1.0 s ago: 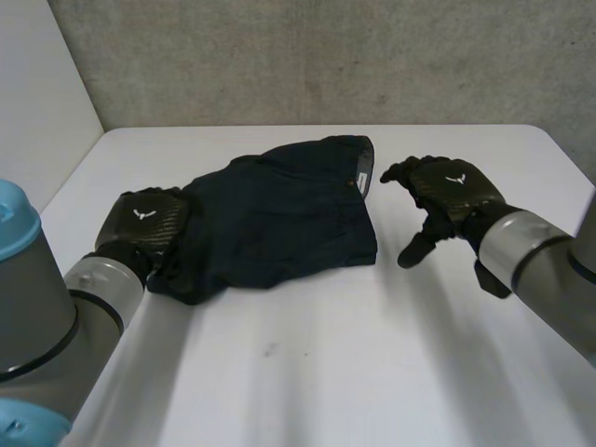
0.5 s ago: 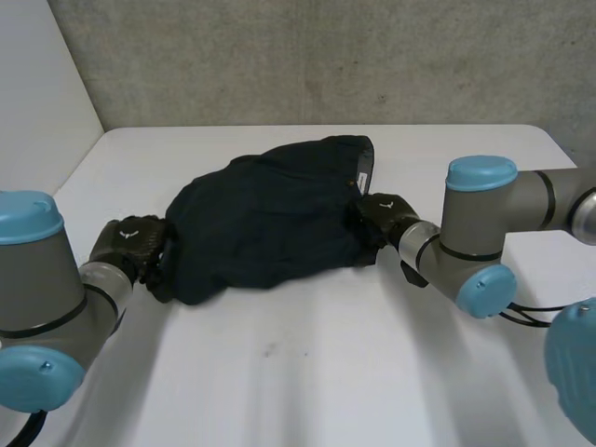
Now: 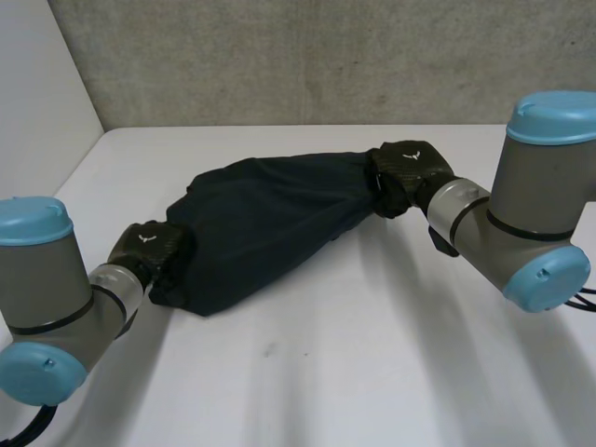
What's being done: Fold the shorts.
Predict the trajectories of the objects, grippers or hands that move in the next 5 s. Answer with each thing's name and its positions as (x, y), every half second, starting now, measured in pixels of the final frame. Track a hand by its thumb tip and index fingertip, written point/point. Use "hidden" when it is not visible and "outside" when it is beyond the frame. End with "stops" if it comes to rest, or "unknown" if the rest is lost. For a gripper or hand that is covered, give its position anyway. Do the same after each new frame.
dark shorts: (263, 223) (280, 226) (277, 174) (263, 116) (277, 242) (297, 304) (294, 269) (293, 263) (294, 259) (302, 261) (305, 265)
left black robot hand: (184, 261)/(192, 238) (182, 241)/(190, 217) (188, 242)/(197, 218) outside (174, 255)/(182, 229) (191, 321)/(206, 292) (207, 207)/(217, 188) (217, 211)/(235, 162) (221, 215)/(241, 141) (213, 218)/(228, 127) (215, 220)/(226, 121)
right black robot hand: (382, 205)/(371, 173) (402, 233)/(387, 200) (412, 274)/(394, 245) outside (401, 264)/(381, 233) (441, 310)/(413, 277) (419, 220)/(402, 195) (412, 276)/(396, 227) (375, 306)/(357, 252) (292, 298)/(271, 266) (264, 278)/(240, 249)

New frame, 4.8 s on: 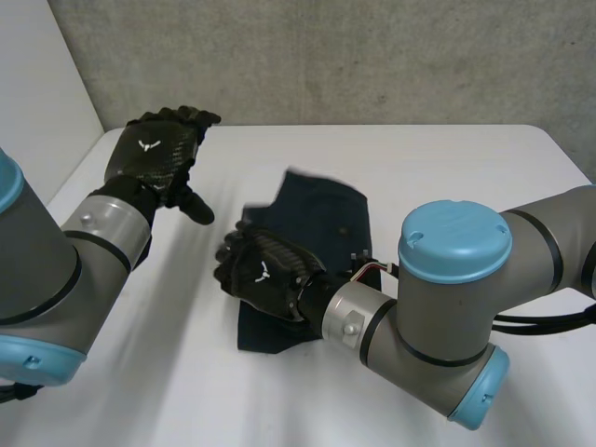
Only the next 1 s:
dark shorts: (306, 262) (303, 270) (299, 279)
left black robot hand: (209, 220)/(220, 119) (224, 221)/(235, 123) (239, 223)/(250, 127)
right black robot hand: (242, 293)/(219, 275) (296, 255)/(272, 210) (351, 217)/(324, 145)

